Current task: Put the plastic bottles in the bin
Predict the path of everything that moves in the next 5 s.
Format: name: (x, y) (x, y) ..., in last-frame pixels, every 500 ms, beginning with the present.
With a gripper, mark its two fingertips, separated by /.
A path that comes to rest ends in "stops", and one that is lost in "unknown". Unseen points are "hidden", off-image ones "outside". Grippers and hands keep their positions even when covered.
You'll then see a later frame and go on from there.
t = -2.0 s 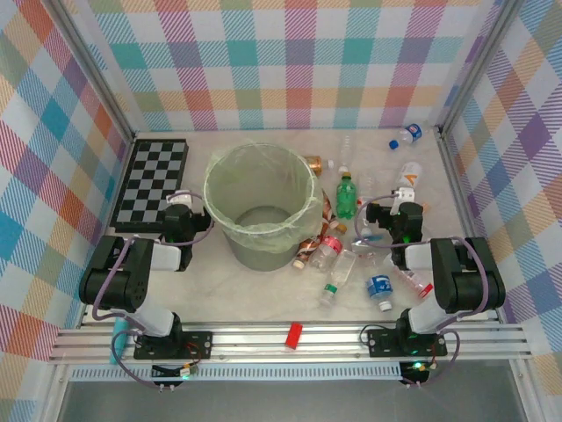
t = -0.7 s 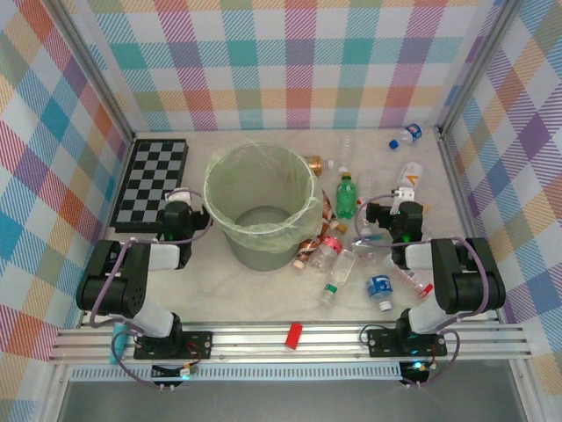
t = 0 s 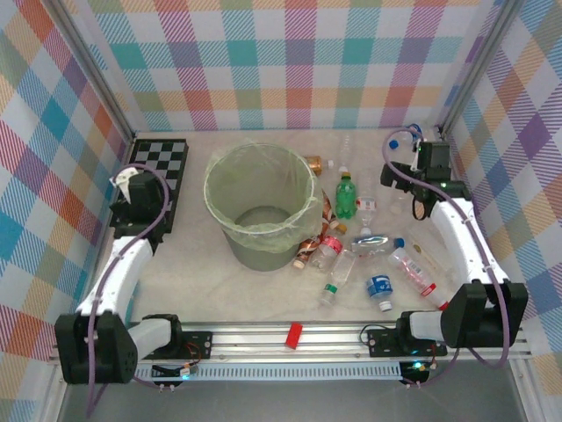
bottle with white label: (406, 186) (405, 186) (405, 186) (392, 177) (360, 153) (328, 130) (262, 171) (257, 197) (255, 213) (254, 222) (254, 221)
robot's left gripper: (124, 202)/(154, 184) (168, 167)/(197, 158) (200, 191)/(225, 186) (203, 188)/(224, 185) (204, 188)/(222, 185) (209, 185)/(220, 183) (211, 182)/(217, 181) stops
robot's right gripper: (391, 173)/(424, 180) (395, 191)/(420, 202) (392, 179)/(414, 189) (392, 182)/(408, 190) (398, 161)/(413, 168) (344, 126)/(360, 126) (257, 185)/(271, 177) (258, 208)/(272, 201) (254, 223)/(272, 215) (249, 209)/(272, 197) (322, 169)/(352, 161)

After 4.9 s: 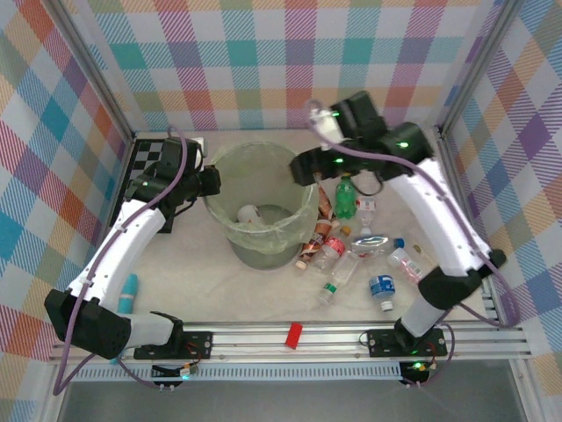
clear bottle with cream label strip: (431, 251) (431, 251) (431, 251) (429, 236) (426, 221) (391, 180) (319, 154) (269, 178) (268, 205) (269, 213) (270, 214)
clear bottle with red cap: (416, 277) (416, 277) (416, 277) (413, 279) (410, 281) (407, 282) (406, 282) hidden hidden hidden hidden
robot's right gripper: (295, 172)/(322, 161) (400, 220)/(431, 223) (408, 232)/(438, 236) (404, 232)/(427, 236) (411, 214)/(429, 218) (399, 147)/(414, 152) (313, 120)/(325, 117) (247, 160)/(260, 156) (252, 193)/(266, 189) (248, 200)/(272, 195) (245, 175)/(274, 165)

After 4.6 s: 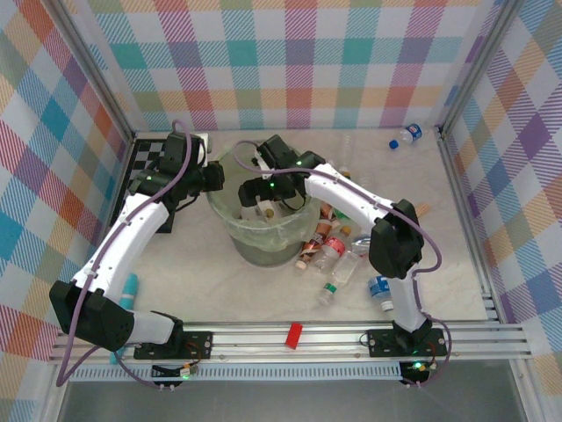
Pepsi bottle with blue cap: (407, 135) hidden hidden hidden (407, 135) (407, 136) hidden hidden hidden hidden (368, 103)
robot's right gripper: (246, 199)/(273, 193) (248, 166)/(278, 156) (327, 128)/(358, 132) (370, 132)/(395, 146) (385, 132)/(406, 147) (382, 136)/(398, 153) (387, 140)/(397, 152) (391, 143)/(397, 152) (394, 150)/(399, 155) (400, 144)/(406, 150) (360, 129)/(367, 132)

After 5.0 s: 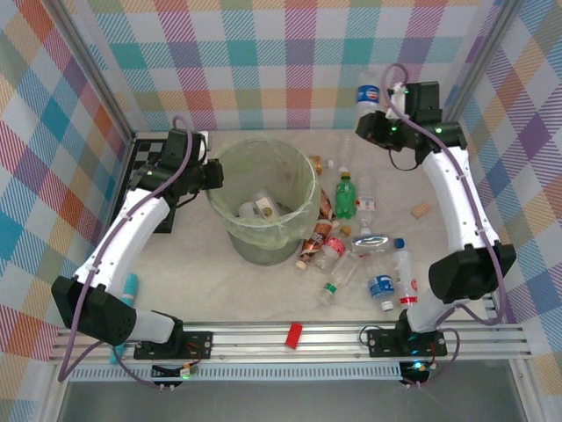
bin with green liner: (263, 200) (263, 200) (263, 199) (263, 199) (264, 197) (261, 194) (245, 188) (233, 186) stops
bottle with white label: (252, 217) (252, 217) (252, 216) (252, 215) (253, 214) (251, 212) (237, 208) (227, 206) stops
clear bottle with cream label strip: (268, 211) (268, 210) (268, 210) (268, 209) (269, 208) (266, 206) (252, 201) (242, 199) stops
Pepsi bottle with blue cap: (368, 103) (330, 130) (293, 157) (256, 185) (263, 203) hidden hidden hidden hidden hidden hidden
robot's left gripper: (214, 173)/(218, 173) (215, 173)/(219, 173) (215, 172)/(219, 172) (214, 172)/(218, 171) (215, 171)/(219, 171) (215, 169)/(218, 169) (195, 167)/(198, 166) (179, 169)/(183, 168) stops
robot's right gripper: (358, 129)/(366, 132) (293, 163)/(300, 162) (272, 205)/(279, 202) (267, 208)/(275, 205) (254, 210)/(274, 203) (261, 175)/(287, 161) (334, 159)/(368, 158) (369, 201)/(399, 209) (357, 192)/(379, 199) (358, 196)/(381, 204) (366, 194)/(389, 205)

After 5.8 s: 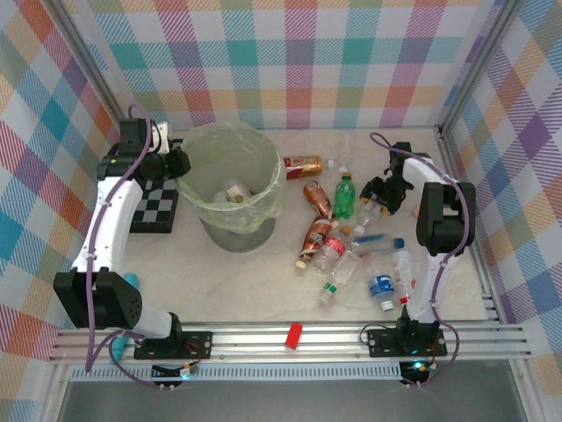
bin with green liner: (232, 186) (234, 186) (242, 187) (249, 193) (255, 198) (257, 200) (256, 199) (246, 190) (237, 186) (230, 185) (228, 186)
clear bottle with cream label strip: (240, 198) (241, 198) (250, 200) (257, 207) (263, 213) (266, 216) (265, 214) (259, 205) (250, 200) (242, 198) (239, 198)
clear bottle with red-white label and white cap: (373, 206) (379, 182) (321, 129) (296, 162) (271, 194) (259, 208) (258, 206) (250, 196) (240, 194) (232, 193) (230, 193)
robot's left gripper: (183, 165)/(186, 164) (186, 164)/(189, 163) (199, 163)/(202, 163) (204, 164)/(207, 163) (216, 166)/(219, 166) (219, 167)/(222, 167) (218, 167)/(221, 167) (202, 167)/(205, 166) (189, 169)/(192, 168) (181, 169)/(184, 168) (180, 169)/(183, 168)
robot's right gripper: (364, 202)/(380, 211) (371, 175)/(384, 183) (311, 128)/(323, 131) (246, 152)/(259, 152) (244, 204)/(259, 199) (244, 217)/(271, 207) (244, 187)/(273, 174) (296, 148)/(328, 148) (327, 148)/(355, 154) (317, 153)/(341, 164) (309, 151)/(326, 173)

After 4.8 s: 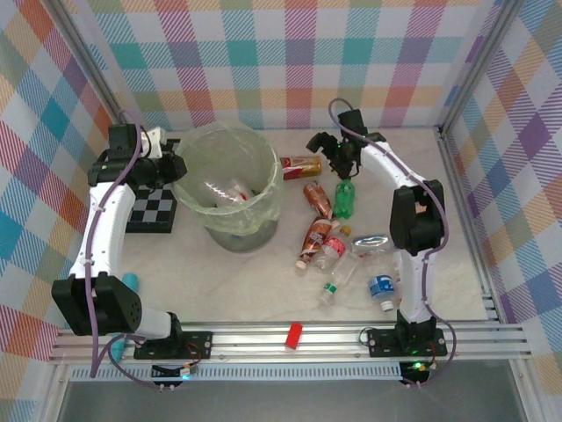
bin with green liner: (228, 186) (228, 186) (228, 186) (228, 186) (231, 186) (235, 187) (250, 193) stops
clear bottle with cream label strip: (239, 198) (239, 198) (239, 198) (239, 198) (241, 199) (246, 200) (259, 205) (259, 206) hidden hidden hidden
clear bottle with red-white label and white cap: (230, 193) (230, 193) (230, 193) (230, 193) (232, 194) (235, 195) (249, 200) stops
bottle with red and gold label: (305, 166) (305, 166) (305, 166) (305, 166) (307, 154) (312, 121) (319, 105) (241, 149) (256, 188) (262, 191) (264, 193)
robot's left gripper: (180, 169)/(183, 168) (180, 169)/(183, 168) (180, 169)/(183, 168) (181, 169)/(183, 168) (182, 168)/(185, 167) (191, 167)/(194, 166) (205, 170)/(211, 168) stops
robot's right gripper: (310, 151)/(331, 169) (310, 150)/(323, 175) (307, 155)/(318, 180) (307, 156)/(316, 177) (307, 155)/(315, 171) (319, 108)/(328, 124) (322, 90)/(336, 101) (236, 141)/(252, 136) (246, 179)/(262, 169) (250, 184)/(266, 173) (244, 192)/(269, 177)

